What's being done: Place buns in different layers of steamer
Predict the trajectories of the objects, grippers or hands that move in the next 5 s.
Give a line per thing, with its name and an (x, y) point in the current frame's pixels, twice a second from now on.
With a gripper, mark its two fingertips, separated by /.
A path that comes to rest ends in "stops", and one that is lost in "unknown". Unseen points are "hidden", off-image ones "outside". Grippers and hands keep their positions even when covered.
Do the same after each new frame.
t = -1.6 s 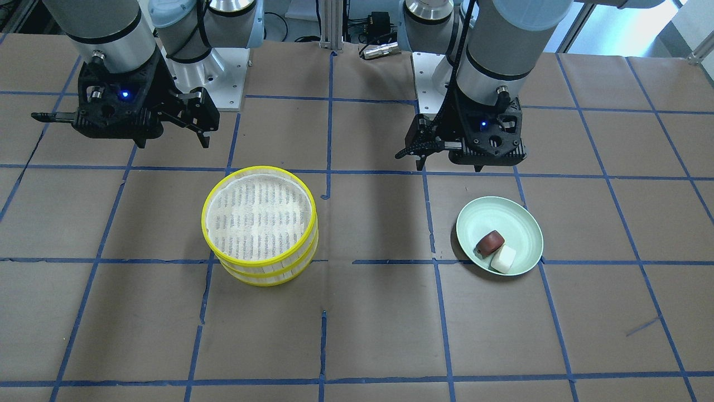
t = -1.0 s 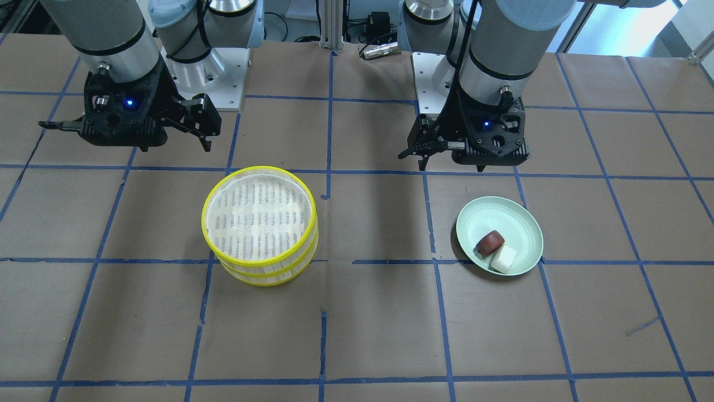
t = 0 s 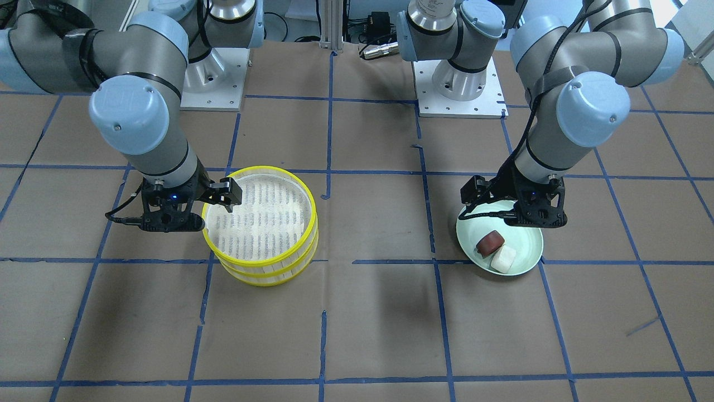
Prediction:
yellow-rimmed steamer layer: (260, 221) (262, 221) (265, 220) (264, 219) (231, 204) (198, 189) (173, 177) (151, 165) (138, 159) (146, 162) (175, 177)
white bun: (503, 259) hidden hidden hidden hidden (503, 259) (447, 252) (374, 242) (304, 239) (255, 243) hidden
robot's left gripper: (512, 210)/(469, 208) (515, 217)/(473, 216) (525, 233)/(483, 231) (535, 257)/(497, 256) (519, 262)/(488, 265) (508, 265)/(499, 265) (509, 265)/(507, 266) (408, 250)/(406, 250) (296, 226)/(294, 227) (291, 223)/(273, 226) (354, 233)/(314, 243)
robot's right gripper: (227, 206)/(181, 206) (230, 223)/(193, 224) (220, 224)/(204, 225) (210, 218)/(205, 218) (185, 204)/(180, 204) (139, 188)/(134, 188) (107, 174)/(102, 174) (75, 161)/(70, 161) (74, 160)/(68, 160) (75, 159)/(69, 160) (94, 166)/(89, 166)

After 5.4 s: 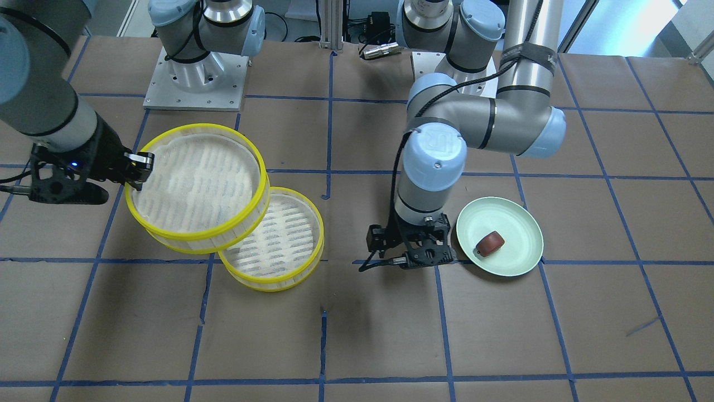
yellow-rimmed steamer layer: (197, 188) (237, 200) (267, 210) (267, 217) (268, 223) stops
brown bun: (489, 242) (489, 242) (489, 242) (489, 242) (489, 242) (495, 233) (502, 222) (504, 218) (504, 218) (499, 218) (479, 220)
robot's left gripper: (422, 247)/(382, 253) (487, 254)/(447, 252) (500, 248)/(465, 243) (500, 244)/(468, 239) (491, 243)/(479, 241) (495, 229)/(490, 228) (504, 216)/(499, 215) (505, 216)/(499, 215) (505, 216)/(499, 215) (505, 216)/(499, 216) (489, 219)/(483, 219)
robot's right gripper: (140, 185)/(135, 185) (194, 205)/(190, 205) (215, 207)/(211, 207) (216, 213)/(212, 213) (215, 221)/(210, 221) (216, 221)/(212, 221) (213, 220)/(209, 220) (210, 223)/(205, 223) (212, 225)/(208, 225) (214, 223)/(208, 223) (224, 221)/(186, 221)

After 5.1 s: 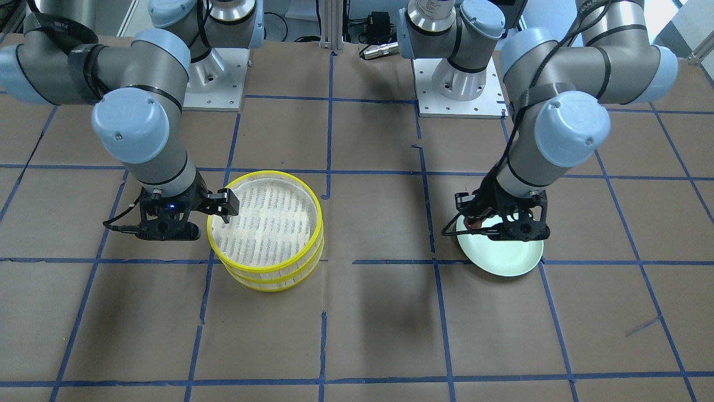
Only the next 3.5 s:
brown bun: (475, 220) (365, 214) (278, 213) (259, 225) (250, 231) stops
robot's left gripper: (474, 219)/(468, 219) (357, 204)/(351, 204) (286, 208)/(274, 209) (328, 203)/(284, 209) (413, 176)/(363, 177) (492, 153)/(439, 148) stops
robot's right gripper: (223, 218)/(180, 217) (191, 182)/(138, 179) (179, 160)/(123, 156) (181, 155)/(125, 151) (187, 150)/(130, 146) (195, 149)/(138, 146) (194, 145)/(136, 142) (194, 142)/(137, 139)

